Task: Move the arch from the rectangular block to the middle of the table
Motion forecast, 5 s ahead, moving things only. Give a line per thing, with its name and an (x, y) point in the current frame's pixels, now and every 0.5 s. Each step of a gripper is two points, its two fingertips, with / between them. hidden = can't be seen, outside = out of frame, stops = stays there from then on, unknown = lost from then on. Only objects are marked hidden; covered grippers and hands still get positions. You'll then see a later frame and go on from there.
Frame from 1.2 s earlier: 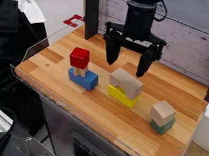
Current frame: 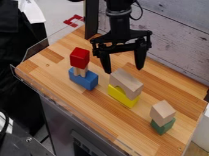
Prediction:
wooden arch block: (126, 84) (126, 84) (126, 84) (128, 82) (132, 78) (135, 75) (135, 76) (134, 79) stops
black robot gripper: (108, 73)/(139, 69) (109, 76)/(137, 72) (109, 79)/(135, 74) (112, 78)/(136, 72) (118, 74)/(138, 68) (124, 70)/(141, 65) (124, 72)/(138, 66) (124, 77)/(135, 69) (120, 79)/(135, 68) (122, 67)/(144, 59) (117, 59)/(147, 58)

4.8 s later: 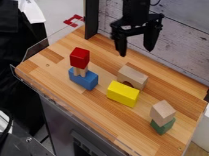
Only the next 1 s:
black robot gripper: (123, 56)/(150, 51) (109, 62)/(142, 68) (107, 70)/(134, 84)

